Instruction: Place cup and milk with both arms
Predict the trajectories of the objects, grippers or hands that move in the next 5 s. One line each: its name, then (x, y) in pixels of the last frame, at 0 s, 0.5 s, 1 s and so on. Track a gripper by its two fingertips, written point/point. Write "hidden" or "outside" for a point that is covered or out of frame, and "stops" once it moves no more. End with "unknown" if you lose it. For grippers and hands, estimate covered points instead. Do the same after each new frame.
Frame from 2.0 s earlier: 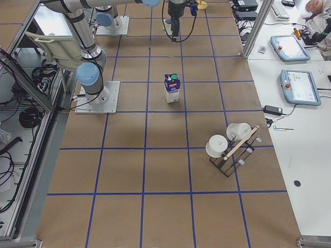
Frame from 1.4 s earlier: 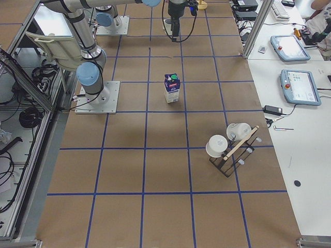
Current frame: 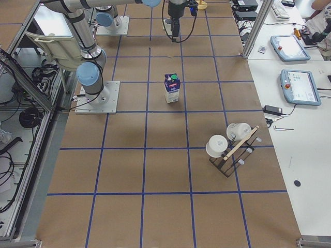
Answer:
right gripper: (174, 42)/(174, 39) (174, 43)/(174, 39) (174, 43)/(174, 40) (175, 45)/(175, 42) (175, 47)/(175, 44) (176, 63)/(177, 59) (175, 72)/(175, 68) (173, 81)/(173, 76) (173, 84)/(173, 79) (176, 83)/(175, 79) (178, 80)/(178, 76)
left gripper: outside outside outside outside outside outside outside (169, 22)/(170, 20) (170, 23)/(171, 21) (172, 24)/(173, 22) (171, 28)/(172, 26)

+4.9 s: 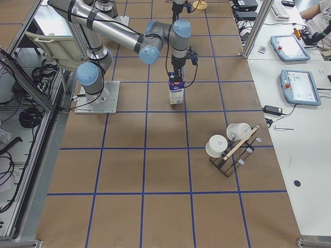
blue and white milk carton: (176, 89) (178, 81) (180, 72) (174, 64) (169, 58) (164, 57) (162, 57) stops
right gripper: (177, 82)/(177, 79) (179, 73)/(179, 70) (182, 65)/(182, 61) (175, 56)/(175, 53) (170, 51)/(170, 47) (166, 50)/(166, 47) (164, 50)/(164, 46) (165, 49)/(165, 45) (167, 48)/(167, 44) (172, 47)/(172, 43) (174, 47)/(174, 43)
left gripper: (174, 25)/(175, 24) (166, 35)/(167, 33) (158, 44)/(158, 42) outside outside outside outside outside outside outside outside

